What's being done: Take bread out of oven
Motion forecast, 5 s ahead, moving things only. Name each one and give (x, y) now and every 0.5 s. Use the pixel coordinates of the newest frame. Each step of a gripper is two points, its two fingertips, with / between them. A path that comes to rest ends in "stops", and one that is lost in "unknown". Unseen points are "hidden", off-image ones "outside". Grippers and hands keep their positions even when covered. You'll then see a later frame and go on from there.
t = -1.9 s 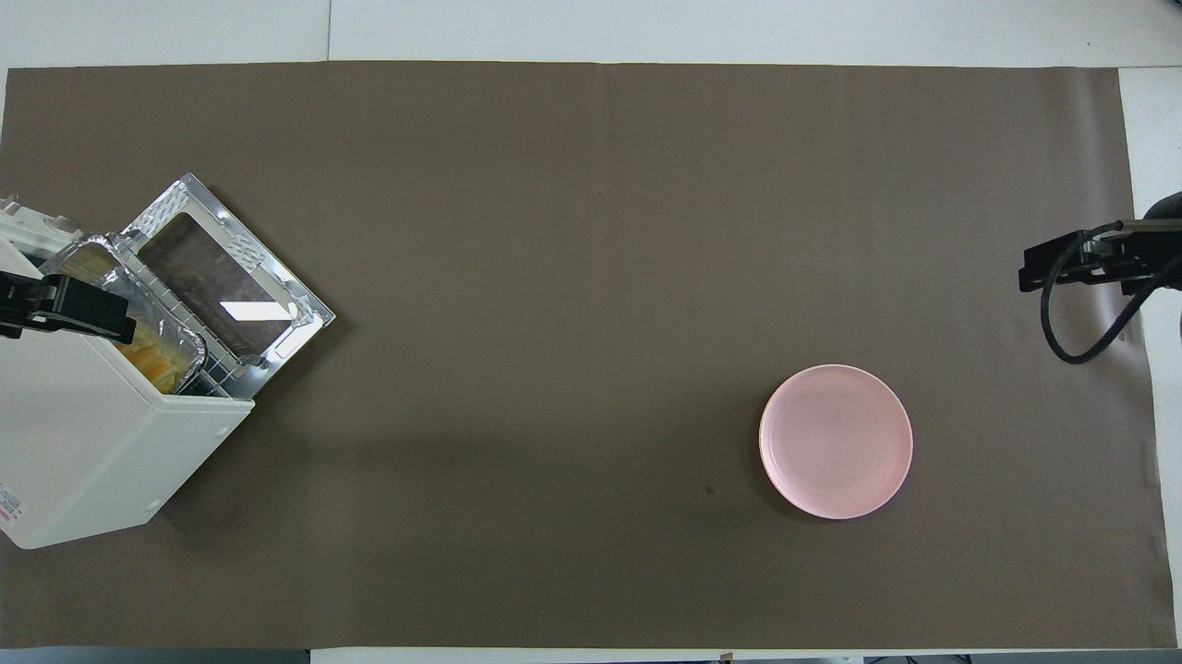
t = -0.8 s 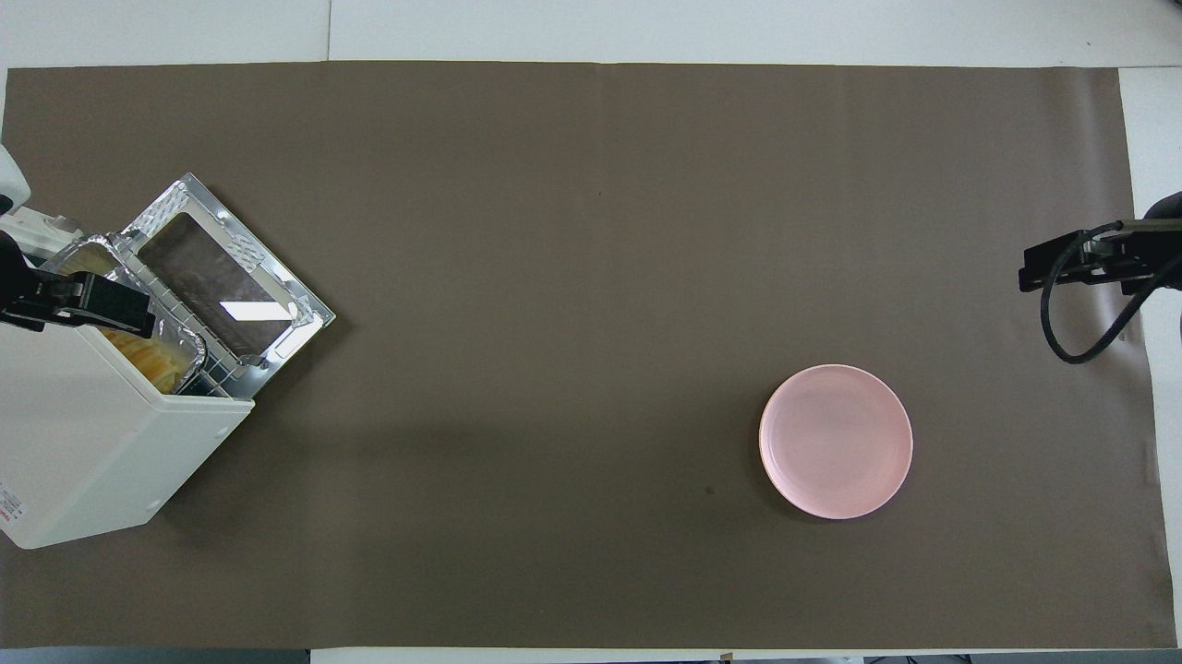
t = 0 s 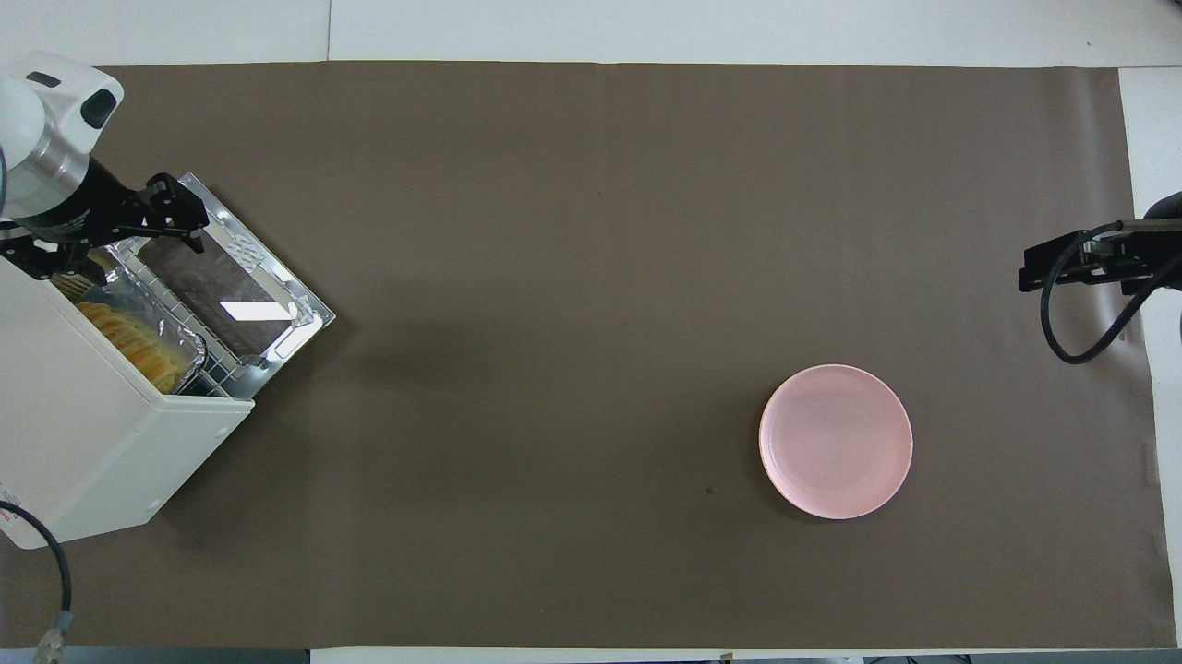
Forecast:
foil tray: (120, 321) (120, 321) (120, 321) (125, 319) (151, 305) (262, 264) (418, 288) (497, 315) (534, 331) (543, 344) (549, 353)
yellow bread loaf: (127, 345) (127, 345) (127, 345) (131, 343) (153, 327) (264, 278) (421, 298) (494, 328) hidden (537, 356) (539, 360)
robot's left gripper: (192, 240)/(102, 272) (204, 233)/(126, 269) (208, 264)/(135, 299) (214, 272)/(155, 304) (188, 281)/(187, 282) (297, 219)/(296, 220) (468, 244)/(467, 245) (544, 288)/(543, 288) (587, 319)/(586, 320) (593, 341)/(591, 341) (604, 360)/(603, 360)

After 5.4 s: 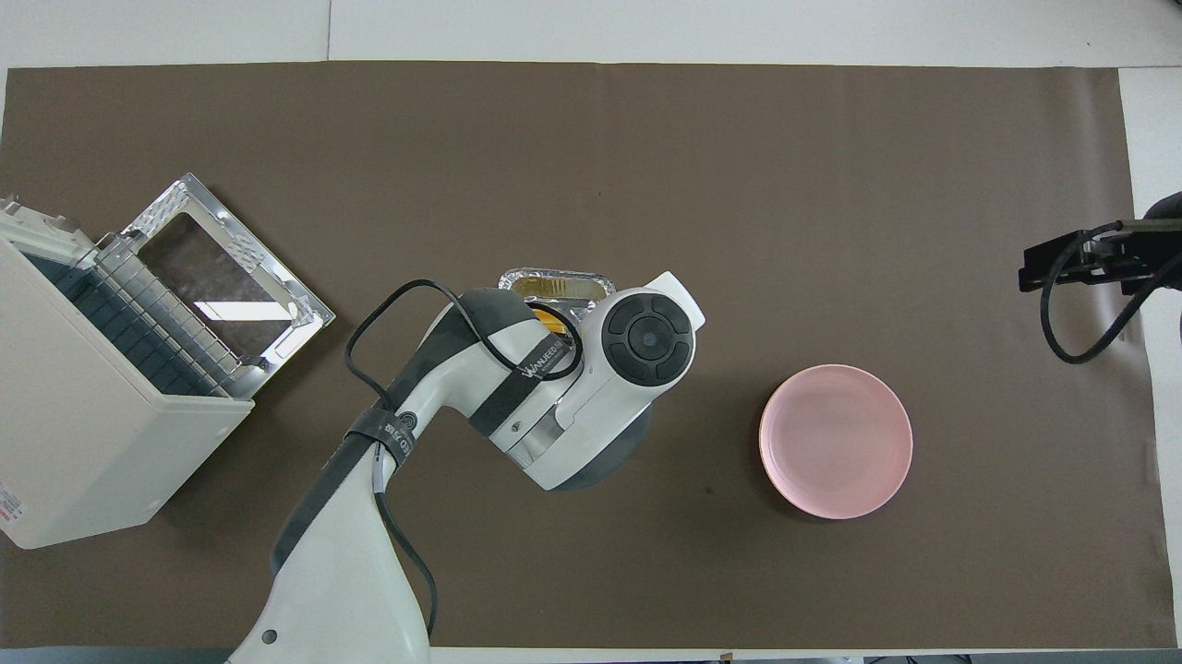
robot's left gripper: (607, 355)/(584, 351) (558, 285)/(481, 280) (349, 238)/(258, 226) (214, 258)/(113, 248) (168, 319)/(68, 321) (162, 321)/(62, 325) (174, 321)/(75, 323) (165, 320)/(66, 323) stops
robot's right gripper: (1120, 282)/(1024, 279) (1120, 282)/(1024, 279) (1120, 282)/(1024, 279) (1120, 282)/(1024, 279) (1120, 282)/(1024, 279) (1121, 286)/(1025, 283) (997, 307)/(911, 312) (770, 334)/(695, 333) (655, 361)/(587, 352) (646, 360)/(584, 350) (635, 364)/(597, 357)

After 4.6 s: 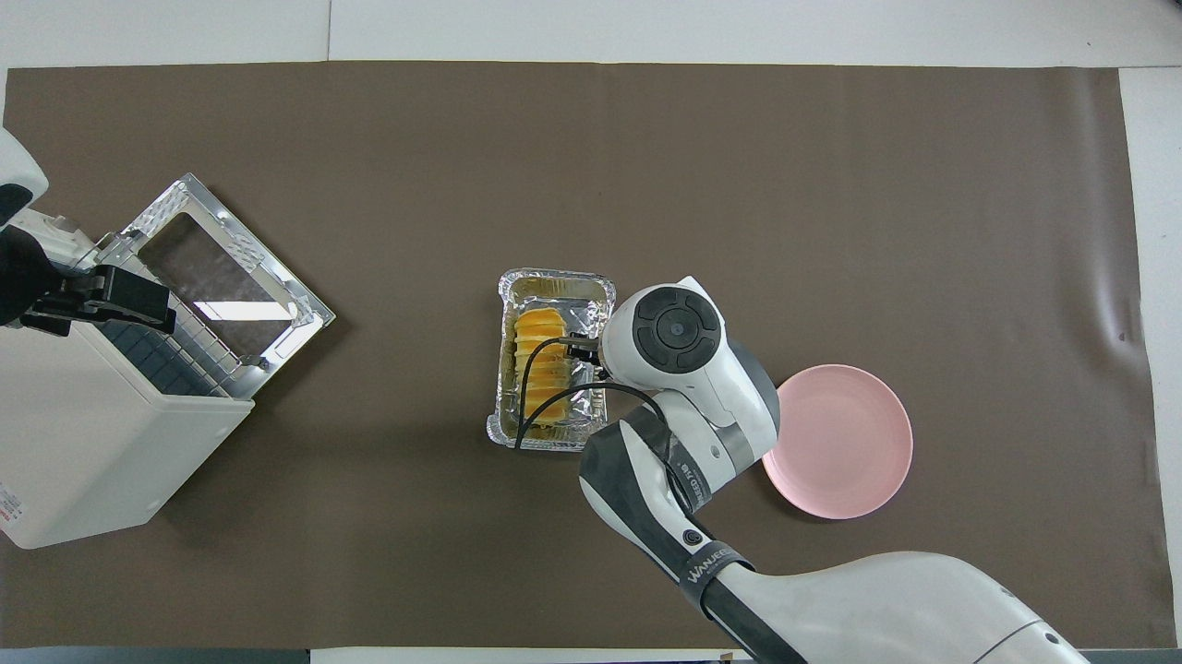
foil tray: (552, 360) (562, 359) (594, 334) (749, 260) (848, 267) (838, 280) stops
yellow bread loaf: (541, 365) (551, 364) (583, 339) (729, 271) (826, 278) (816, 291) (813, 291) (813, 291) (813, 291) (813, 291) (822, 289)
robot's right gripper: (647, 363)/(585, 353) (628, 364)/(604, 360) (632, 341)/(631, 341) (780, 268)/(779, 267) (880, 267)/(879, 267) (868, 281)/(867, 281) (890, 269)/(853, 270) (909, 248)/(846, 255) (861, 273)/(798, 276) (847, 293)/(797, 296) (824, 291)/(815, 292)

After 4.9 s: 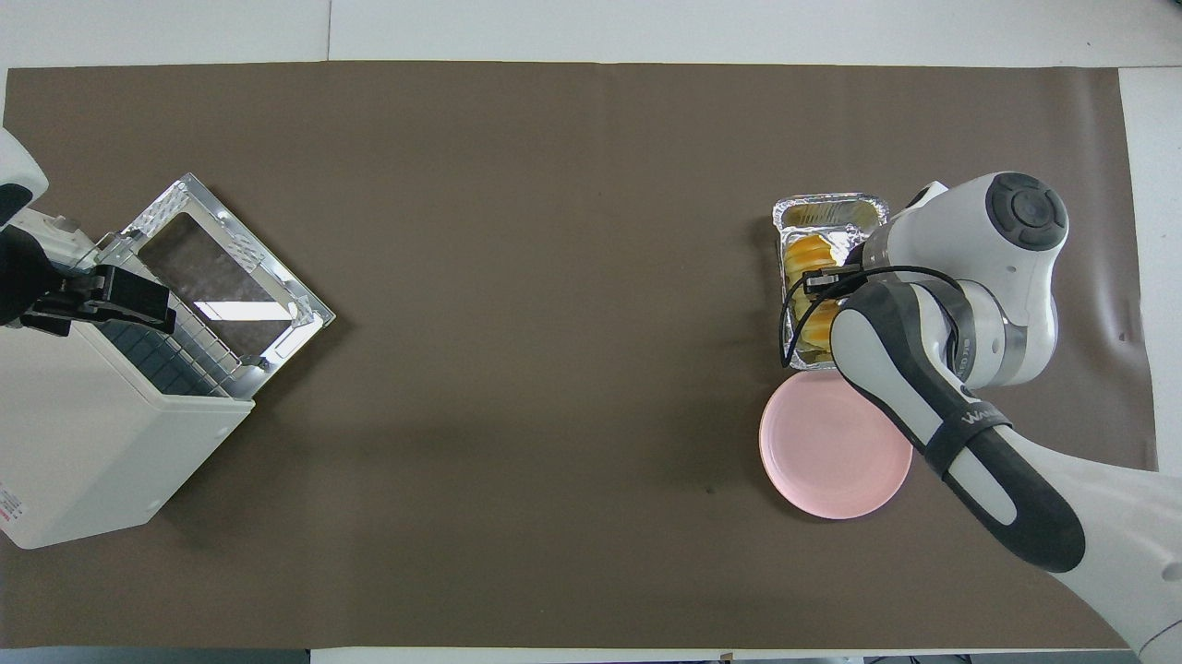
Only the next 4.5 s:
yellow bread loaf: (815, 291) (839, 285) (859, 386) (865, 452) (847, 458) (836, 457) stops
robot's right gripper: (827, 294)/(809, 295) (846, 289)/(840, 289) (882, 377)/(875, 376) (865, 466)/(858, 466) (850, 476)/(844, 476) (840, 461)/(834, 461) (846, 453)/(827, 453) (915, 407)/(841, 404) (1024, 361)/(930, 355) (1100, 301)/(997, 302)

